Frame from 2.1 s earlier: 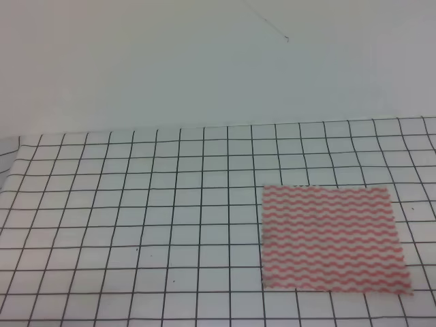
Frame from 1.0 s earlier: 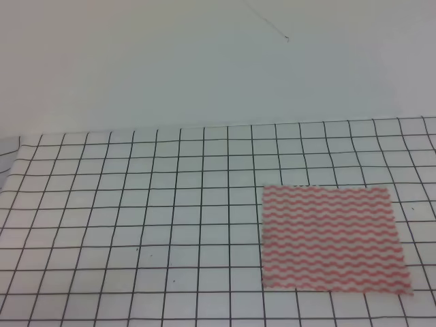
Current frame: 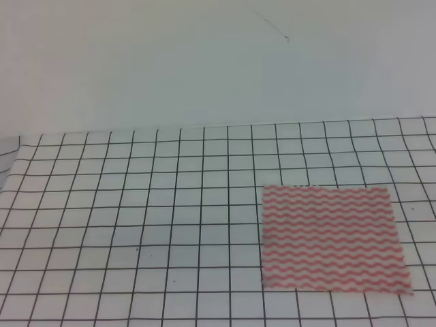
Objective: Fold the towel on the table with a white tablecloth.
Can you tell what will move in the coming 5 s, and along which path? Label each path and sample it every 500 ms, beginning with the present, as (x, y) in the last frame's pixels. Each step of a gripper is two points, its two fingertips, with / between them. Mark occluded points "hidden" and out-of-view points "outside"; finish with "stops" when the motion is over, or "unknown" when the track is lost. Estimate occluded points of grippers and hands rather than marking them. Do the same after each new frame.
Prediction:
left gripper: outside outside outside (88, 272)/(82, 260) (92, 276)/(86, 264) (93, 277)/(87, 264) stops
right gripper: outside outside outside (407, 286)/(410, 263) (400, 283)/(402, 259) (396, 281)/(398, 256) (394, 276)/(395, 252) (395, 280)/(395, 257) (398, 283)/(398, 261) (397, 281)/(397, 258) (392, 279)/(393, 255)

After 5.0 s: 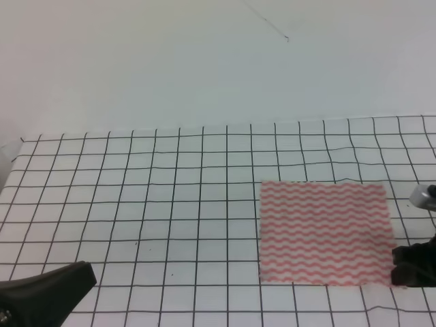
pink and white wavy-striped towel: (328, 234) (325, 232) (324, 231) (322, 224) (322, 224) (322, 224) (321, 225) (321, 219) (328, 207) stops
left gripper: (94, 279)/(89, 265) (94, 279)/(88, 265) (93, 279)/(88, 264) (95, 284)/(91, 270) (96, 291)/(91, 277) (97, 293)/(92, 279) (97, 293)/(92, 279) (97, 292)/(92, 278) (97, 292)/(92, 278) (98, 289)/(93, 275) (107, 271)/(103, 258)
right gripper: (392, 279)/(393, 255) (391, 272)/(390, 249) (390, 249)/(390, 228) (383, 210)/(381, 193) (380, 221)/(375, 212) (374, 238)/(369, 229) (369, 242)/(364, 233) (371, 211)/(366, 202) (379, 199)/(375, 190) (362, 195)/(358, 187) (335, 187)/(331, 179)

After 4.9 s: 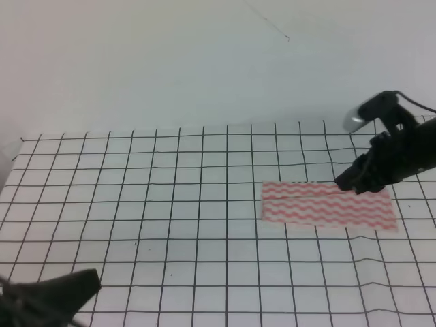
left gripper: (99, 285)/(95, 272) (137, 215)/(134, 204) (146, 219)/(145, 208) stops
right gripper: (341, 189)/(336, 181) (314, 178)/(309, 171) (293, 187)/(286, 180) (291, 206)/(285, 199) (287, 213)/(281, 206) (286, 225)/(279, 219) (291, 209)/(284, 204) (289, 202)/(281, 197) (286, 195)/(279, 189) (282, 187)/(276, 181) (296, 177)/(289, 170)

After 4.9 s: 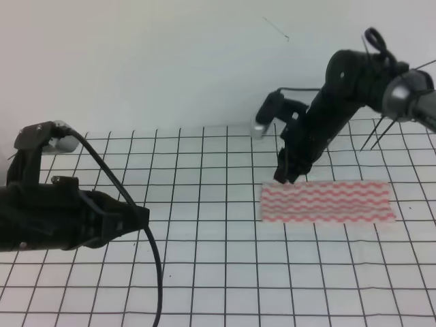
pink and white wavy-striped towel: (326, 202) (326, 202) (326, 202) (326, 202) (325, 201) (323, 201) (320, 201) (309, 201) (291, 202) (281, 200) (272, 200)
right gripper: (281, 183)/(275, 177) (355, 151)/(349, 142) (383, 199)/(375, 174) (397, 218)/(393, 183) (387, 213)/(387, 178) (377, 207)/(382, 172) (367, 204)/(375, 170) (337, 195)/(343, 166) (288, 196)/(293, 170) (262, 182)/(268, 157) (244, 193)/(250, 168)

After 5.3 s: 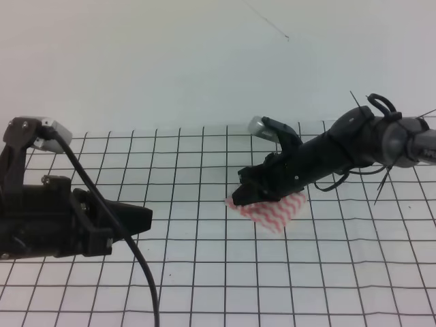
pink and white wavy-striped towel: (267, 200) (267, 200) (266, 200) (264, 200) (262, 200) (265, 197) (265, 197) (267, 200) (269, 205) (270, 211) (267, 213)
left gripper: (151, 225)/(151, 212) (148, 220)/(149, 207) (167, 192)/(169, 181) (200, 177)/(203, 168) (231, 180)/(235, 172) (234, 207)/(238, 200) (231, 183)/(235, 176) (240, 198)/(245, 191) (238, 195)/(245, 187) (233, 185)/(241, 177) (241, 194)/(248, 186)
right gripper: (234, 200)/(240, 175) (251, 172)/(255, 152) (290, 184)/(278, 164) (301, 204)/(284, 184) (296, 214)/(281, 194) (297, 190)/(281, 181) (291, 186)/(277, 177) (287, 195)/(276, 186) (280, 193)/(272, 185) (271, 193)/(265, 184) (273, 190)/(268, 181)

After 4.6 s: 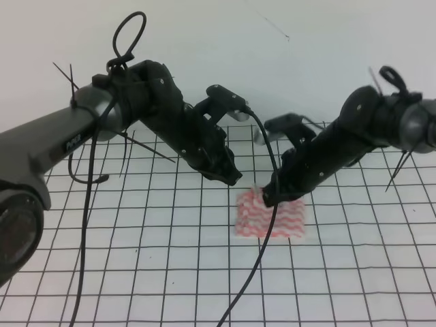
left gripper: (234, 184)/(241, 176) (243, 196)/(250, 189) (247, 208)/(254, 200) (234, 164)/(242, 155) (203, 91)/(213, 72) (76, 95)/(78, 73) (60, 293)/(51, 275) (67, 314)/(61, 304) (48, 303)/(43, 294) (19, 291)/(13, 282) (27, 326)/(22, 325)
right gripper: (269, 205)/(263, 195) (274, 187)/(269, 177) (279, 174)/(274, 166) (304, 124)/(300, 116) (385, 18)/(380, 9) outside outside outside outside outside outside

